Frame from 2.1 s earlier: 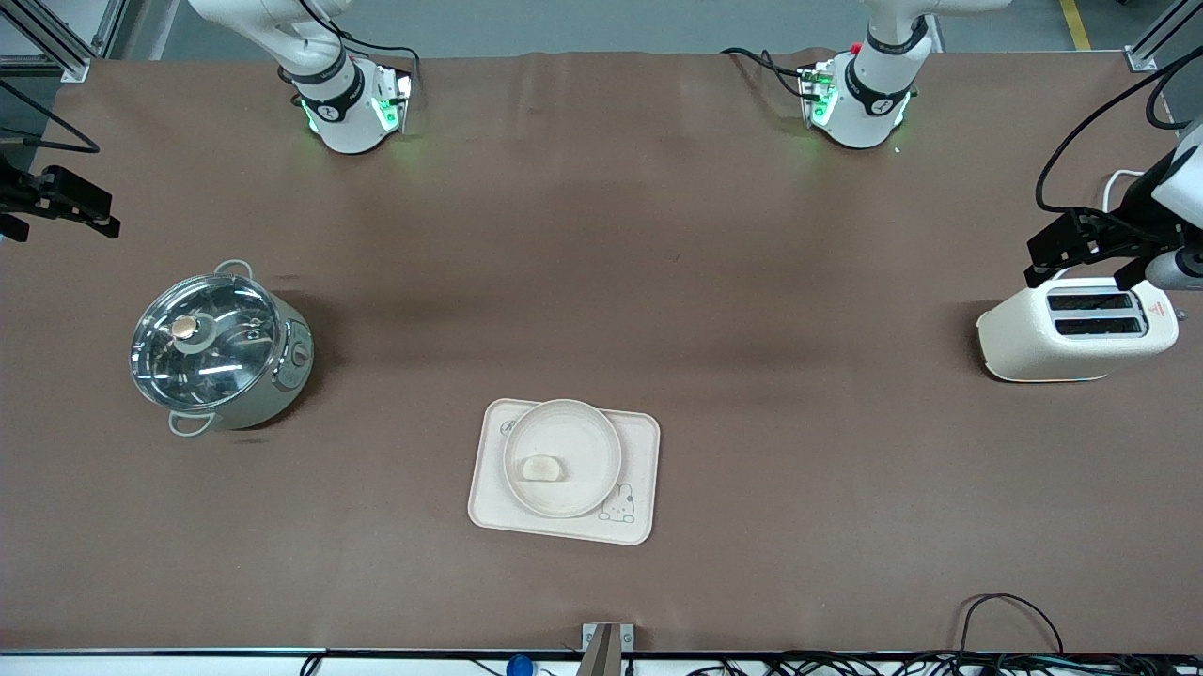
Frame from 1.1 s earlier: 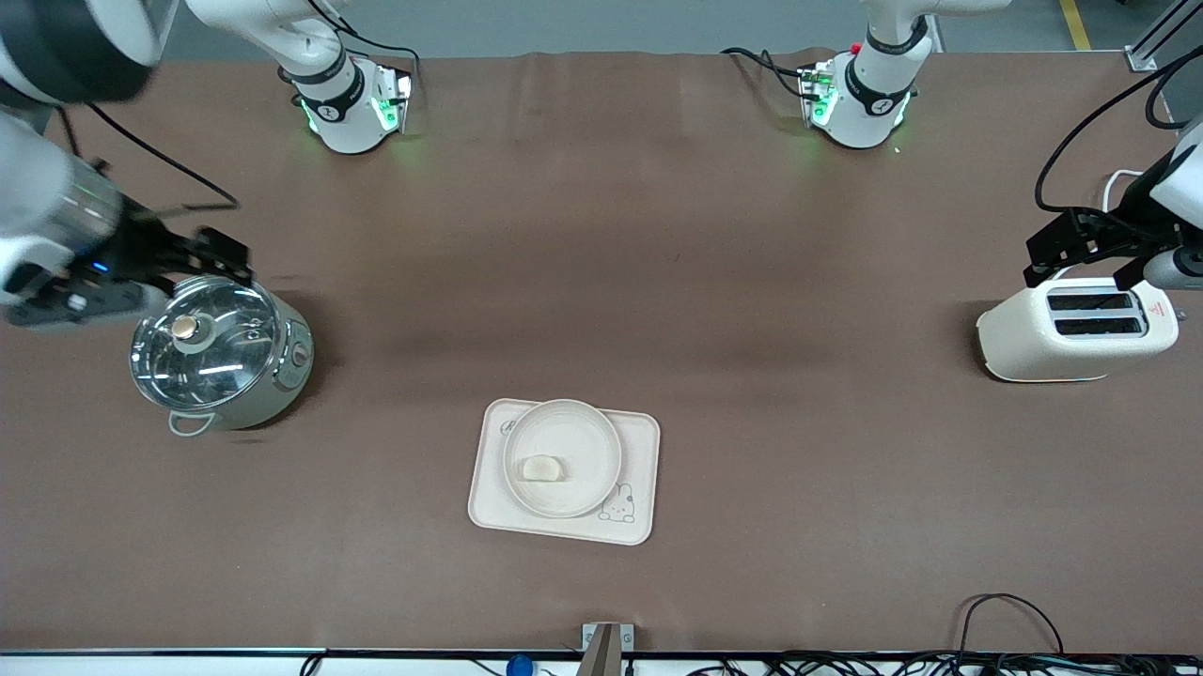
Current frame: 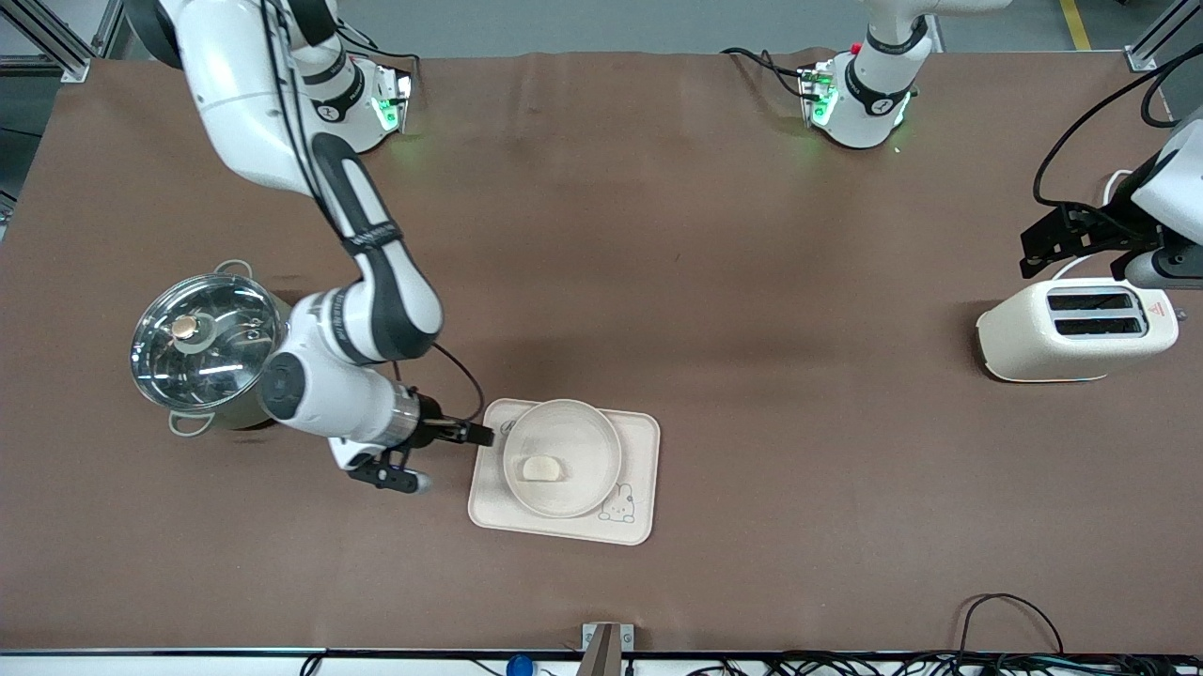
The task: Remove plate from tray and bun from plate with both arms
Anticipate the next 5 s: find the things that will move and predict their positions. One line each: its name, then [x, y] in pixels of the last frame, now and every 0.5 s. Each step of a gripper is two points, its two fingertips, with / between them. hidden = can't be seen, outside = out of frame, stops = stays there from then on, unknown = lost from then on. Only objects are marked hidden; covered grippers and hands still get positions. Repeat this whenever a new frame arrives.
round cream plate: [562, 458] [562, 458] [562, 458] [562, 458] [558, 450] [555, 420] [566, 365] [575, 334] stops
small pale bun: [541, 469] [541, 469] [541, 469] [541, 469] [539, 463] [538, 436] [551, 380] [562, 348] stops
robot's left gripper: [1027, 272]/[1111, 274] [1025, 272]/[1109, 273] [1025, 272]/[1108, 272] [1025, 272]/[1108, 272] [1025, 272]/[1108, 272] [1025, 272]/[1108, 273] [1025, 273]/[1108, 273] [1021, 267]/[1104, 267] [880, 272]/[951, 269] [654, 323]/[714, 315] [560, 330]/[611, 320]
robot's right gripper: [443, 430]/[487, 439] [489, 450]/[514, 454] [499, 450]/[516, 452] [506, 449]/[522, 450] [507, 460]/[513, 460] [492, 430]/[494, 430] [508, 369]/[510, 368] [528, 334]/[530, 333] [502, 344]/[528, 339] [390, 335]/[433, 329] [179, 282]/[235, 273]

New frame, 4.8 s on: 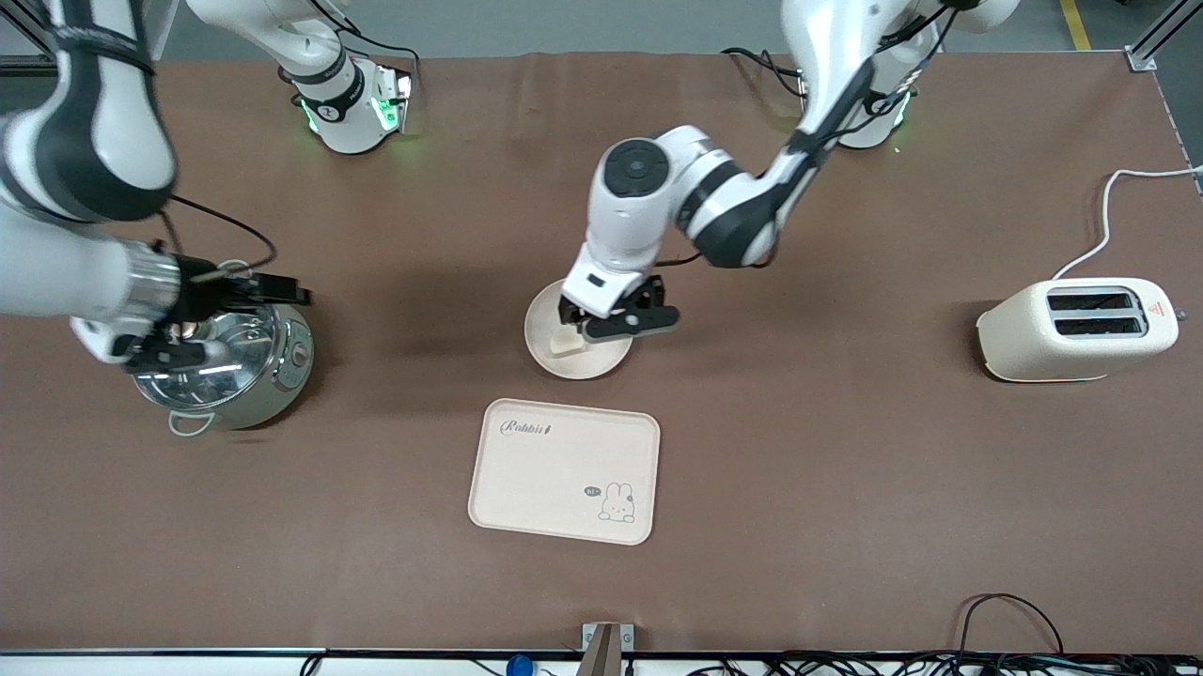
small pale bun: [566, 342] [566, 342] [566, 342] [566, 342] hidden hidden [814, 418] [825, 415] stops
robot's left gripper: [582, 329]/[637, 319] [548, 336]/[596, 327] [550, 339]/[588, 331] [559, 337]/[564, 336] [582, 350]/[586, 350] [746, 396]/[751, 396] [825, 417]/[828, 417] [816, 417]/[847, 420] [848, 405]/[910, 413] [940, 342]/[1020, 349] [1002, 255]/[1086, 261]
robot's right gripper: [265, 308]/[314, 299] [75, 229]/[141, 223] [34, 198]/[114, 193] [47, 198]/[126, 195] [40, 198]/[120, 195] [38, 200]/[118, 196] [35, 200]/[115, 196] stops

